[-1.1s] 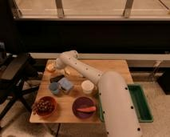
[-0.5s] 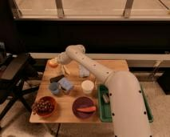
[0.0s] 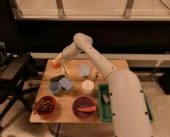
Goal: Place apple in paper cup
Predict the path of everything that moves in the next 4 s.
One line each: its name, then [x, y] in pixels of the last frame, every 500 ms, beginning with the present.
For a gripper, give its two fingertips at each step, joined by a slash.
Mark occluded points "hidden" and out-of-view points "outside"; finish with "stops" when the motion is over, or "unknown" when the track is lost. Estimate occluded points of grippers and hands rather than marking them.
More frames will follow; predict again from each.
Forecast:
red apple: [56, 63] [56, 64] [59, 64] [72, 70] [78, 72] [82, 73] [86, 75] [89, 79] [90, 81]
robot's right gripper: [61, 63]/[60, 63] [62, 63]/[61, 63] [64, 64]/[63, 63] [78, 70]/[77, 69] [80, 73]/[80, 72] [84, 73]/[83, 72] [92, 78]/[92, 77] [97, 83]/[91, 77] [100, 88]/[87, 75]

